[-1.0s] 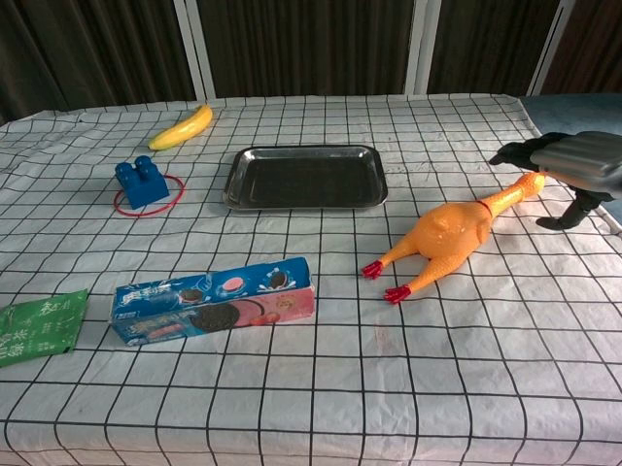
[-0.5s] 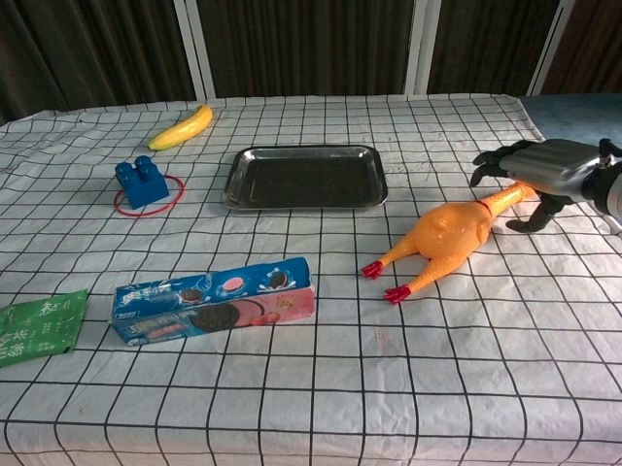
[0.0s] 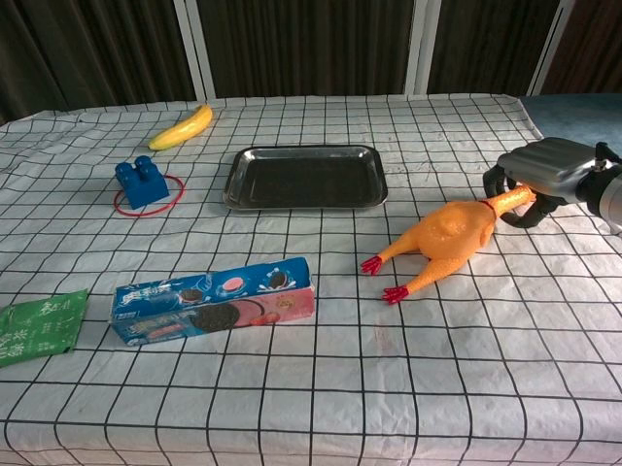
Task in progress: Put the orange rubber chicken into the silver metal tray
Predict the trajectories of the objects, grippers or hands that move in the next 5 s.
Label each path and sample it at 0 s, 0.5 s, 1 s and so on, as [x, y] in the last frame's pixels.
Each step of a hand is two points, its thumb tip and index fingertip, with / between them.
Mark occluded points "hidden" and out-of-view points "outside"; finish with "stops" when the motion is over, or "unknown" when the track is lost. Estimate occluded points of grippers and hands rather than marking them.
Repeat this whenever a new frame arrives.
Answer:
orange rubber chicken: [458, 231] [438, 200] [389, 169] [295, 158] [235, 165] [221, 165] [222, 176] [228, 178] [233, 170] [231, 170] [239, 168]
left robot hand: outside outside outside [47, 243]/[92, 111] [130, 221]/[164, 101] [167, 219]/[192, 114] [180, 204]/[191, 138] [187, 217]/[200, 137] [190, 219]/[211, 121] [195, 196]/[210, 129] [181, 188]/[192, 105]
right robot hand: [502, 217]/[491, 197] [489, 205]/[479, 183] [450, 176]/[439, 151] [366, 167]/[353, 136] [312, 177]/[294, 141] [296, 175]/[277, 139] [299, 178]/[281, 144] [305, 176]/[289, 146] [308, 173]/[292, 141] [305, 176]/[289, 143] [313, 176]/[296, 142]

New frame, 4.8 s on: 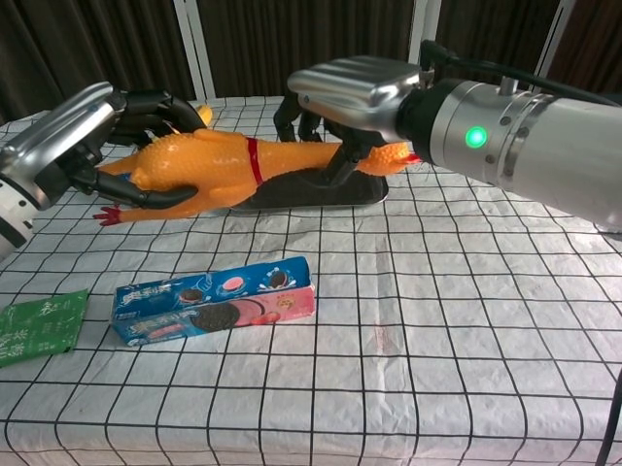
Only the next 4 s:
orange rubber chicken: [232, 170] [250, 165] [302, 137] [315, 143] [322, 161] [341, 163] [343, 168] stops
silver metal tray: [306, 176] [306, 176] [306, 176] [306, 176] [293, 177] stops
left robot hand: [196, 190]/[206, 129] [158, 183]/[172, 68] [0, 228]/[14, 120] outside outside outside outside outside outside
right robot hand: [304, 178]/[288, 144] [327, 175]/[309, 139] [359, 138]/[351, 113] [363, 148]/[354, 125] [375, 187]/[337, 129] [386, 184]/[352, 109] [391, 187]/[353, 115] [391, 170]/[356, 78] outside

